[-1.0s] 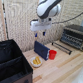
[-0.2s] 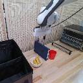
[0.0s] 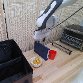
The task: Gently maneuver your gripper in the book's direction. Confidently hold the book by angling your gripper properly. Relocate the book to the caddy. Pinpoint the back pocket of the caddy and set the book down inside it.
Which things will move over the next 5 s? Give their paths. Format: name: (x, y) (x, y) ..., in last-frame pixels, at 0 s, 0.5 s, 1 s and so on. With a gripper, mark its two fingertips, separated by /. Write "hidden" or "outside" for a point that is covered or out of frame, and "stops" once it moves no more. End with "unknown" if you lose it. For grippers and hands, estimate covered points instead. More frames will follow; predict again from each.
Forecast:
dark blue book: (42, 50) (42, 50) (42, 50) (41, 50) (40, 50) (38, 50) (40, 41) (40, 36) (40, 33) (40, 29) (39, 25)
gripper: (44, 41)/(39, 42) (44, 45)/(39, 47) (44, 47)/(39, 48) (43, 47)/(39, 48) (40, 48)/(39, 48) (38, 46)/(37, 46) (40, 38)/(38, 38) (40, 32)/(39, 33) (43, 28)/(41, 28) (43, 25)/(41, 25) (42, 20)/(39, 20)

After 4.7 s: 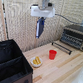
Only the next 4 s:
dark blue book: (40, 28) (38, 24) (34, 21) (29, 23) (22, 25) (15, 29) (7, 33) (3, 39) (4, 53)
gripper: (43, 24)/(41, 24) (41, 18)/(39, 17) (38, 16)/(36, 16) (32, 18)/(30, 18) (27, 20)/(25, 20) (20, 24)/(17, 23) (9, 28)/(7, 27) (3, 34)/(2, 33) (3, 40)/(2, 39)

